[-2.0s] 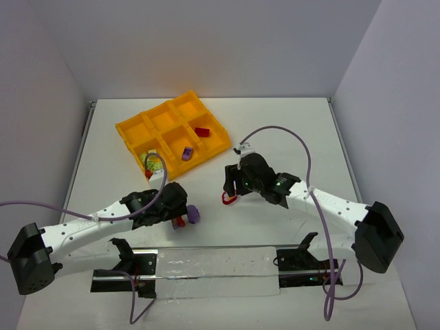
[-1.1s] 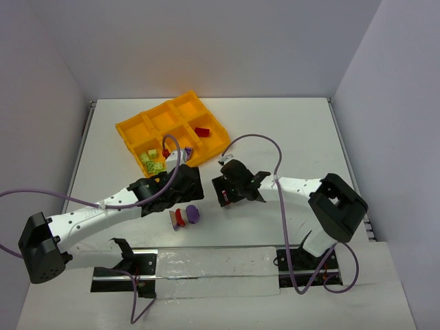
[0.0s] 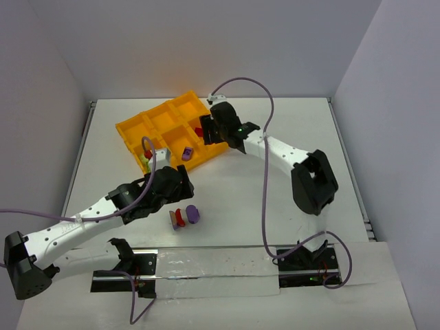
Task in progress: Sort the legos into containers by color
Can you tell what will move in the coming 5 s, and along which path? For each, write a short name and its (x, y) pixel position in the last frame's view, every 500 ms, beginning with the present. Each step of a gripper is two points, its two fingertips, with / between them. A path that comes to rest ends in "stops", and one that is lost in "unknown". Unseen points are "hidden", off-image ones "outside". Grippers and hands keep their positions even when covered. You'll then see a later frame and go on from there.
purple rounded lego: (192, 214) (192, 214) (192, 214) (192, 214) hidden hidden (196, 206) (198, 201) (199, 197) (199, 197) (199, 172)
long red studded lego: (180, 218) (180, 218) (180, 218) (180, 218) (180, 218) (179, 217) (185, 210) (186, 205) (186, 201) stops
flat purple lego with orange pattern: (173, 220) (173, 220) (173, 220) (173, 220) (173, 220) (172, 219) (180, 214) (181, 210) stops
small translucent white lego: (184, 216) (184, 216) (184, 216) (184, 216) hidden (183, 216) (188, 206) (188, 200) (188, 196) stops
robot's left gripper: (172, 190)/(192, 186) (165, 196)/(186, 190) (164, 206)/(184, 200) (164, 217)/(179, 209) (168, 218)/(183, 211) (170, 217)/(182, 211) (177, 213)/(183, 210) (183, 203)/(189, 200) (188, 180)/(211, 180) (194, 187)/(209, 192) (200, 193)/(209, 196)
robot's right gripper: (205, 137)/(220, 133) (203, 131)/(220, 127) (210, 182)/(226, 176) (197, 211)/(211, 199) (191, 223)/(200, 209) (191, 219)/(195, 211) (198, 206)/(202, 202) (207, 197)/(215, 192) (235, 172)/(251, 170) (240, 173)/(257, 172) (240, 174)/(256, 173)

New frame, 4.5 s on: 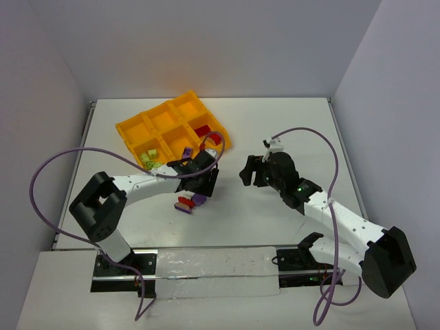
purple rounded lego: (199, 197) (199, 172) (198, 147) hidden hidden hidden (177, 146) (177, 146) (177, 146) hidden hidden
long red studded lego: (186, 201) (186, 201) (186, 201) (186, 201) (186, 201) (186, 201) (186, 201) (187, 204) (191, 195) (200, 177) (201, 175)
flat purple lego with orange pattern: (182, 208) (182, 208) (182, 208) (182, 208) (182, 208) (182, 208) (182, 208) (186, 210) (190, 200) (200, 184) (201, 182)
robot's left gripper: (194, 187)/(209, 192) (200, 193)/(210, 196) (202, 145)/(213, 146) (182, 134)/(192, 133) (171, 141)/(189, 138) (184, 166)/(200, 166) (178, 194)/(194, 195) (183, 196)/(192, 198) (189, 185)/(196, 185) (195, 170)/(202, 168) (195, 170)/(201, 167)
robot's right gripper: (240, 173)/(257, 172) (240, 174)/(256, 173) (242, 173)/(259, 172) (245, 173)/(262, 172) (244, 174)/(261, 173) (243, 175)/(260, 174) (241, 177)/(258, 176) (241, 177)/(257, 176) (239, 178)/(255, 177) (218, 188)/(231, 180) (203, 176)/(216, 173)

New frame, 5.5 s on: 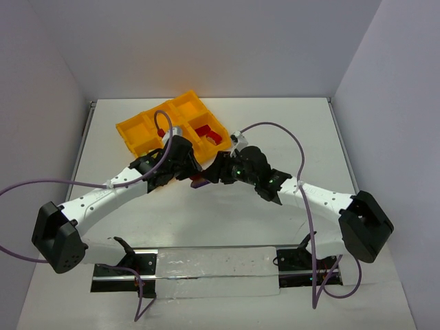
long red studded lego: (199, 176) (197, 176) (201, 175) (213, 177) (222, 178) (226, 178) (227, 179) (227, 179) (227, 178) (222, 171) (212, 163)
flat purple lego with orange pattern: (199, 183) (199, 182) (202, 182) (215, 184) (223, 185) (227, 185) (228, 186) (229, 186) (228, 185) (223, 178) (215, 170)
small translucent white lego: hidden hidden hidden hidden hidden (138, 129) (140, 131) (139, 136) (133, 138) hidden (133, 138)
robot's left gripper: (193, 170)/(200, 168) (193, 170)/(200, 167) (190, 167)/(196, 164) (182, 153)/(189, 150) (138, 123)/(144, 118) (133, 129)/(138, 125) (135, 129)/(141, 125) (133, 128)/(144, 121) (154, 129)/(166, 123) (183, 164)/(192, 158) (196, 172)/(201, 169)
robot's right gripper: (201, 174)/(212, 173) (197, 175)/(207, 175) (196, 174)/(202, 174) (208, 182)/(215, 182) (224, 176)/(231, 176) (227, 178)/(234, 177) (228, 178)/(235, 178) (228, 179)/(235, 178) (228, 178)/(235, 178) (226, 169)/(232, 170) (216, 160)/(220, 162)

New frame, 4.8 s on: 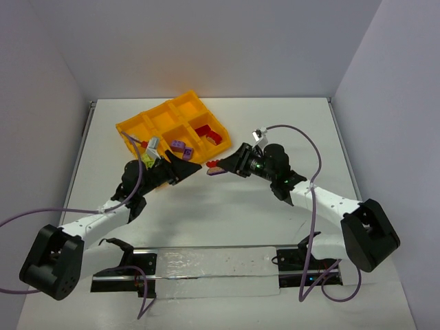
long red studded lego: (214, 164) (209, 162) (204, 160) (203, 161) (202, 160) (202, 159) (202, 159) (206, 157) (231, 152) (242, 154) (236, 149)
flat purple lego with orange pattern: (216, 171) (212, 169) (208, 167) (208, 168) (207, 167) (206, 166) (206, 166) (200, 175) (188, 155) (180, 148) (179, 150)
robot's left gripper: (195, 169)/(201, 165) (202, 174)/(204, 171) (203, 174)/(204, 171) (205, 175)/(204, 171) (203, 170)/(203, 168) (204, 167)/(204, 167) (203, 167)/(204, 167) (198, 177)/(200, 177) (181, 155)/(187, 153) (172, 142)/(179, 140) (166, 141)/(184, 135)
robot's right gripper: (217, 163)/(222, 165) (212, 157)/(216, 159) (208, 159)/(211, 161) (208, 160)/(211, 162) (207, 159)/(209, 161) (206, 158)/(208, 160) (206, 157)/(208, 159) (207, 154)/(209, 156) (238, 150)/(244, 152) (245, 154)/(252, 156) (240, 153)/(246, 154)

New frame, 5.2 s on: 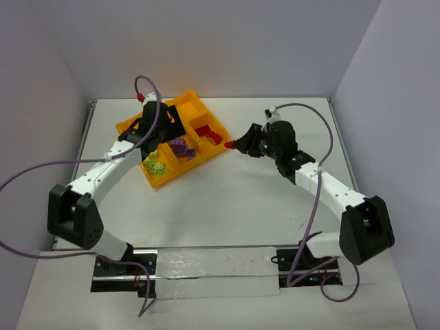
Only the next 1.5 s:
long red studded lego: (232, 145) (216, 131) (206, 141) (208, 142)
robot's left gripper: (164, 135)/(183, 128) (154, 134)/(172, 125) (145, 140)/(164, 131) (135, 141)/(154, 131)
robot's right gripper: (233, 144)/(240, 145) (219, 128)/(225, 130) (206, 121)/(220, 125) (238, 126)/(259, 130)

